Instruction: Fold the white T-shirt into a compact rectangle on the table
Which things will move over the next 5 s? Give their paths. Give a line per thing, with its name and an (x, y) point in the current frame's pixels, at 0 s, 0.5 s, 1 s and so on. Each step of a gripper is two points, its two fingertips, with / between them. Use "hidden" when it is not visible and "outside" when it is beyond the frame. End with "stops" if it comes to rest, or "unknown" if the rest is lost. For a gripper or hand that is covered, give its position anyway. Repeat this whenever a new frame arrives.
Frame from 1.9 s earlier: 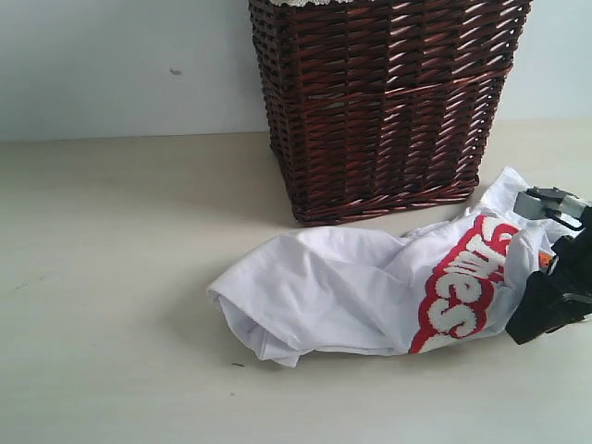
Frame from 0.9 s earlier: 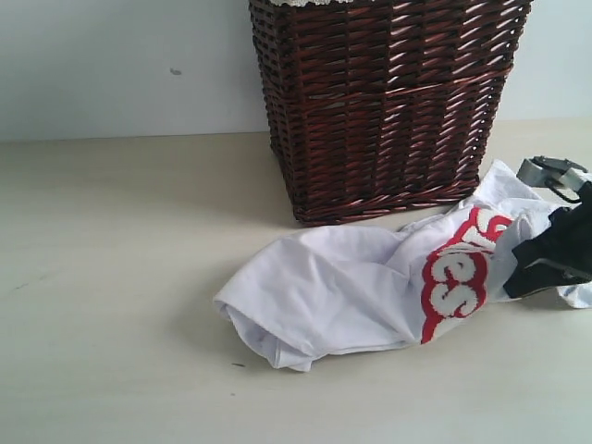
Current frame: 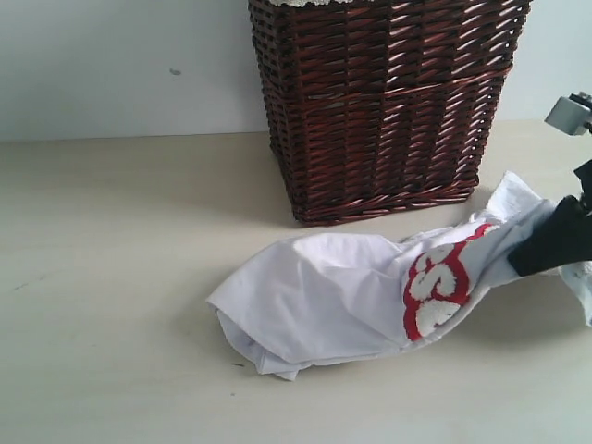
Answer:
white T-shirt with red lettering: (403, 280) (407, 235) (402, 272) (401, 279) (403, 278) (405, 278) (405, 278) (401, 273) (399, 272) (406, 281) (416, 295)
robot's right gripper: (506, 264)/(507, 262) (453, 133)/(455, 133) (493, 185)/(526, 175) (549, 213)/(563, 202) (566, 265)/(566, 265) outside (538, 310)/(538, 309) (480, 201)/(481, 201) (509, 201)/(510, 201) (502, 277)/(511, 253) (459, 229)/(461, 227)

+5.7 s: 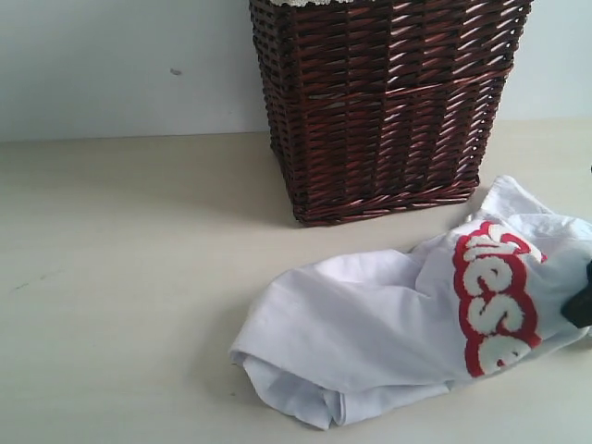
white T-shirt with red lettering: (431, 314) (424, 279) (419, 267) (419, 284) (419, 285) (419, 285) (418, 297) (418, 315) (425, 325) (424, 325) (433, 329)
robot's right gripper: (563, 320)/(561, 313) (484, 272)/(485, 266) (491, 161)/(495, 158) (479, 201)/(507, 194) (494, 318)/(494, 277) (386, 357)/(397, 322) (401, 344)/(402, 341) (471, 432)/(469, 429) (564, 421)/(562, 418) (521, 352)/(520, 347) (573, 333)/(572, 327)

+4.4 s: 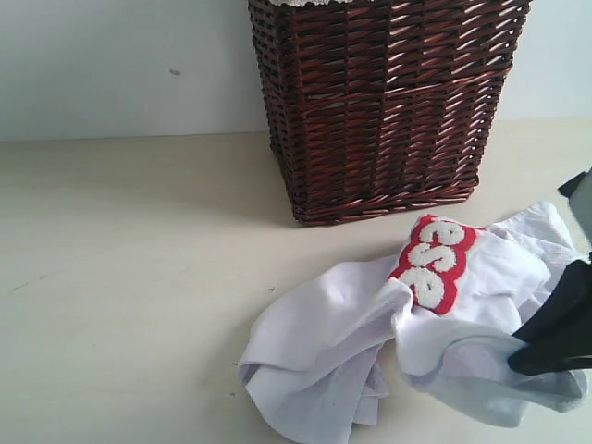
white T-shirt with red lettering: (422, 324) (431, 328) (438, 344) (442, 359) (442, 359) (467, 350) (492, 340) (503, 339) stops
robot's right gripper: (514, 361)/(512, 357) (562, 333)/(561, 327) outside outside (560, 248)/(560, 248) (551, 298)/(552, 298) outside outside outside outside outside

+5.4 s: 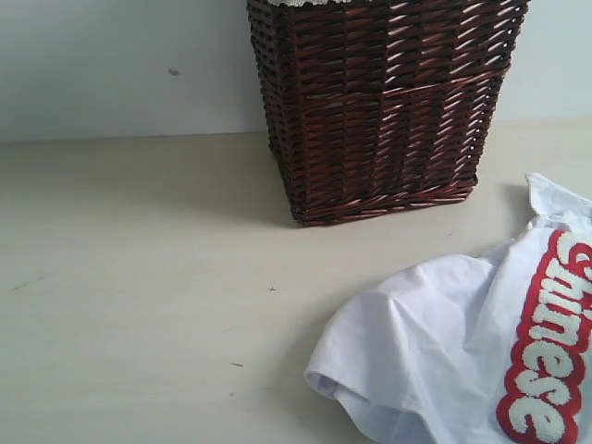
white T-shirt with red lettering: (503, 339) (509, 336) (514, 334) (505, 336) (485, 342) (466, 348) (455, 346) stops
robot's right gripper: outside outside outside outside (487, 309)/(487, 309) (381, 338)/(381, 337) (471, 277)/(471, 277) outside outside outside outside

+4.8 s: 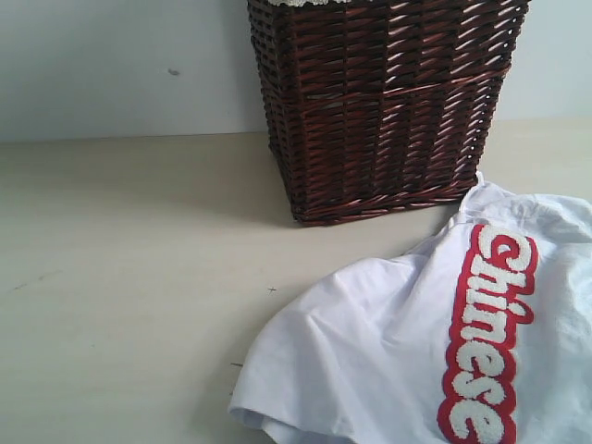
white T-shirt with red lettering: (455, 346) (455, 346) (455, 346) (455, 346) (455, 346) (448, 344) (428, 338) (422, 335) (424, 337) (442, 344) (442, 344)
robot's right gripper: outside outside/(590, 434) outside/(588, 442) (553, 422)/(553, 422) outside/(590, 440) outside/(534, 417) (507, 405)/(506, 403) (468, 338)/(472, 306) (476, 305)/(487, 257) outside outside

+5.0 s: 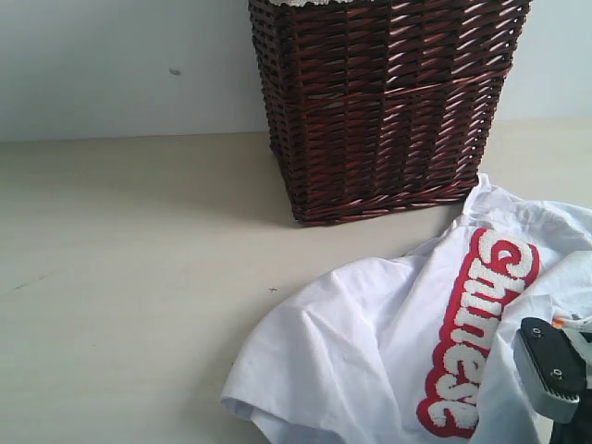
white T-shirt with red lettering: (442, 344) (443, 344) (446, 345) (458, 353) (470, 359) (480, 364) (487, 368) (488, 346) (488, 340) stops
robot's right gripper: outside outside outside outside (553, 390)/(553, 390) outside (562, 313)/(562, 313) (533, 282)/(533, 282) (559, 230)/(559, 230) outside outside

